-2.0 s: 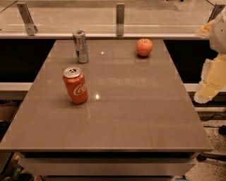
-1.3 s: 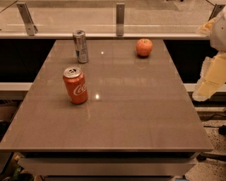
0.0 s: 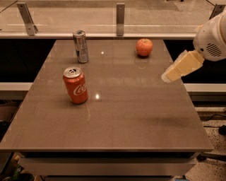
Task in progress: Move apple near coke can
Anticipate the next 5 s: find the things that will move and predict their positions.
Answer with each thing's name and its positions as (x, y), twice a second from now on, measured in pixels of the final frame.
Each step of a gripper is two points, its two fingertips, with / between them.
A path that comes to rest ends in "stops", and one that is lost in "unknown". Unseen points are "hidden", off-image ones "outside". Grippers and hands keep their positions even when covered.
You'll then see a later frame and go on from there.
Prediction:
robot gripper with yellow fingers: (165, 78)/(197, 30) (163, 72)/(197, 30) (161, 70)/(195, 31) (158, 68)/(192, 33) (156, 64)/(189, 36) (151, 59)/(182, 38) (147, 58)/(176, 40) (142, 57)/(170, 41) (137, 56)/(164, 41) (134, 55)/(159, 41) (134, 53)/(159, 41)

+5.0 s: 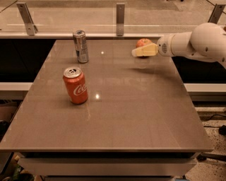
red apple: (144, 48) (144, 48) (144, 48) (142, 48) (141, 48) (140, 48) (139, 47) (142, 46) (147, 47) (147, 53) (144, 61)
robot gripper with yellow fingers: (134, 53)/(159, 41) (133, 53)/(157, 41) (132, 53)/(153, 42) (134, 51)/(146, 43) (135, 51)/(144, 43) (134, 50)/(143, 43) (133, 50)/(142, 43) (136, 49)/(145, 41) (140, 50)/(150, 42) (140, 57)/(150, 48) (137, 66)/(148, 56)

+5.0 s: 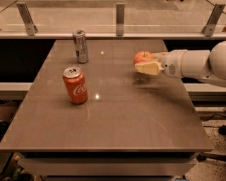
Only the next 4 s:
red apple: (144, 61) (135, 70) (126, 76) (120, 79) (114, 81) (110, 85) (108, 87) (106, 88) (105, 89)
robot gripper with yellow fingers: (137, 66)/(148, 56) (128, 76)/(140, 64) (119, 84)/(131, 69) (113, 87)/(124, 71) (108, 89)/(119, 73) (104, 93)/(115, 76) (101, 96)/(112, 79) (99, 97)/(111, 79) (98, 98)/(109, 80)

